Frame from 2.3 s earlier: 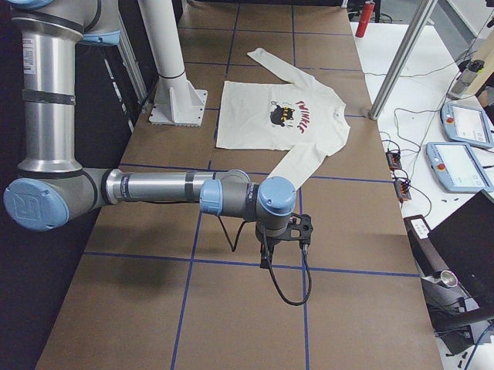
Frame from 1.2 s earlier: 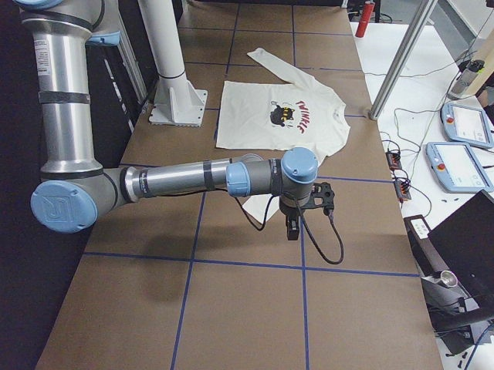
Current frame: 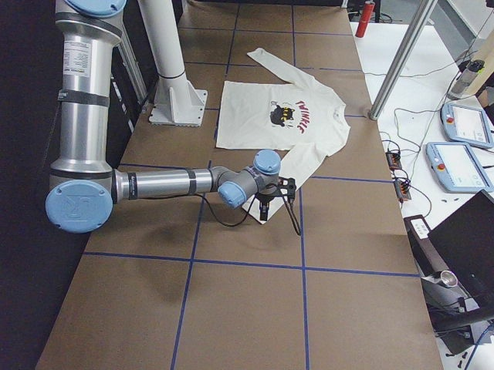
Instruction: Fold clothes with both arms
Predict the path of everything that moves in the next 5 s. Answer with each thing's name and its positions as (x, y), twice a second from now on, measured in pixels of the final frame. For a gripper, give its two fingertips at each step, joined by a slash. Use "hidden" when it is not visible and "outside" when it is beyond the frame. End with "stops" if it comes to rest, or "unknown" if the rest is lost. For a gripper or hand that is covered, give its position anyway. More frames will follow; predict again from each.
cream long-sleeve shirt with cat print: (283, 124) (283, 124) (283, 124) (283, 124) (284, 123) (284, 123) (284, 122) (283, 118) (283, 115) stops
robot's right gripper: (264, 197)/(263, 218) (257, 201)/(256, 220) (255, 203)/(254, 222) (255, 206)/(254, 224) (254, 211)/(254, 221) (255, 208)/(255, 209) (264, 188)/(264, 189) (299, 139)/(299, 139) (323, 86)/(323, 86) (305, 83)/(305, 83) (301, 79)/(301, 79)

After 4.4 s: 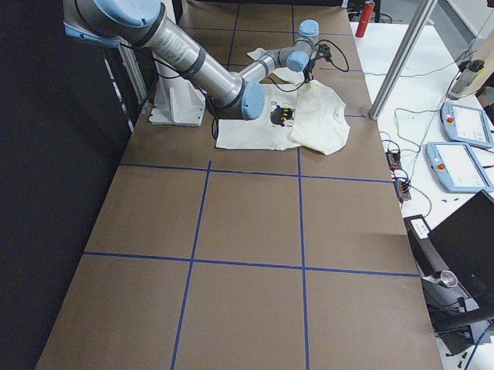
robot's left gripper: outside outside outside outside (296, 4)/(295, 11) (282, 20)/(284, 26) (267, 39)/(271, 44) (259, 44)/(264, 51) (255, 47)/(260, 54) stops
robot's right gripper: (307, 82)/(307, 82) (301, 80)/(301, 81) (299, 70)/(300, 72) (293, 63)/(297, 76) (292, 67)/(294, 80) (295, 87)/(297, 100) (292, 113)/(295, 127) (288, 121)/(291, 136) stops

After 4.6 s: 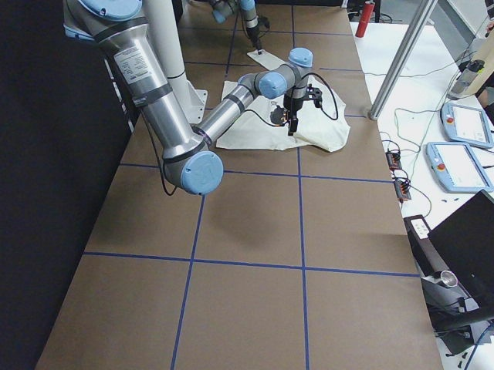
robot's left gripper: (254, 47)/(259, 54) (255, 49)/(259, 55) (256, 52)/(257, 54) (256, 52)/(257, 53) (256, 51)/(256, 52) (266, 52)/(266, 52) (297, 50)/(297, 50) (317, 55)/(317, 55) (315, 84)/(315, 84) (311, 114)/(312, 114) (304, 119)/(310, 122)
robot's right gripper: (287, 120)/(290, 135) (287, 119)/(290, 134) (287, 119)/(290, 134) (287, 120)/(290, 135) (287, 121)/(290, 136) (288, 133)/(290, 148) (284, 149)/(284, 166) (283, 155)/(283, 173) (283, 156)/(283, 174) (284, 155)/(283, 173) (284, 152)/(284, 170)

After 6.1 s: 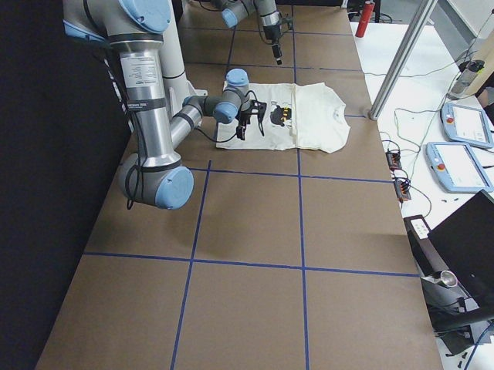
robot's left gripper: (281, 59)/(280, 67) (275, 50)/(274, 57) (275, 50)/(274, 57) (275, 50)/(274, 57) (275, 50)/(274, 58) (264, 57)/(265, 64) (236, 72)/(239, 80) (228, 78)/(231, 86) (228, 79)/(230, 86) (227, 81)/(229, 86) (227, 84)/(227, 85)
robot's right gripper: (249, 125)/(244, 140) (227, 133)/(221, 147) (224, 138)/(218, 151) (222, 143)/(220, 149) (221, 142)/(221, 143) (223, 133)/(223, 134) (224, 128)/(224, 129) (225, 127)/(225, 128) stops

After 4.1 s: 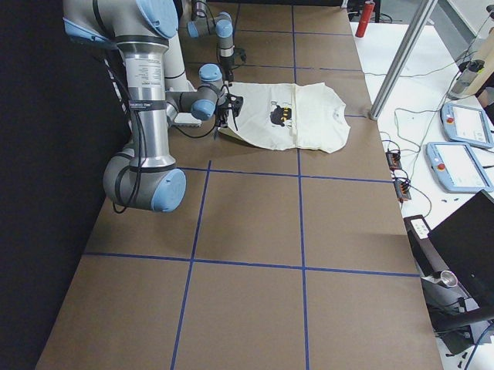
cream long-sleeve shirt with cat print: (284, 116) (284, 116) (284, 116) (280, 115) (272, 113) (265, 111) (262, 111) (266, 112) (271, 112) (277, 112) (279, 113)
robot's left gripper: (228, 80)/(230, 86) (227, 82)/(228, 86) (227, 84)/(227, 84) (227, 80)/(227, 80) (223, 72)/(223, 72) (210, 63)/(210, 63) (201, 59)/(201, 59) (215, 56)/(215, 57) (237, 53)/(237, 53) (260, 54)/(260, 54) (280, 62)/(280, 62)
robot's right gripper: (226, 127)/(226, 127) (227, 126)/(226, 127) (227, 126)/(227, 127) (226, 124)/(226, 124) (217, 120)/(217, 120) (198, 112)/(198, 113) (196, 109)/(195, 109) (221, 108)/(221, 109) (250, 114)/(250, 115) (279, 116)/(279, 116) (298, 122)/(297, 123)

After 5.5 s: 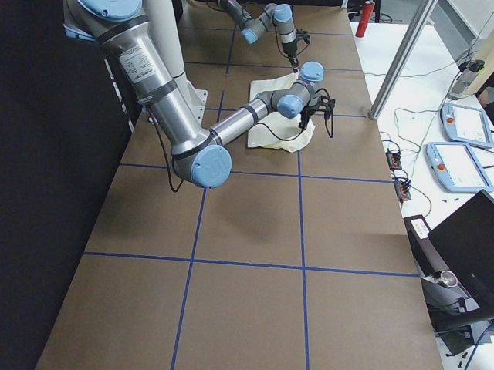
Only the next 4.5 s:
cream long-sleeve shirt with cat print: (281, 114) (281, 114) (281, 115) (281, 115) (282, 115) (282, 116) (282, 116) (282, 116) (271, 120) (264, 123)
robot's left gripper: (295, 72)/(295, 73) (298, 74)/(298, 74) (300, 77)/(300, 77) (300, 71)/(303, 76) (295, 61)/(299, 68) (292, 58)/(296, 65) stops
robot's right gripper: (304, 128)/(304, 128) (308, 130)/(307, 131) (308, 131)/(308, 132) (308, 126)/(303, 139) (284, 125)/(281, 141) (265, 132)/(262, 148) (259, 135)/(256, 150) (255, 141)/(255, 143) (240, 137)/(240, 138) (200, 138)/(200, 139)

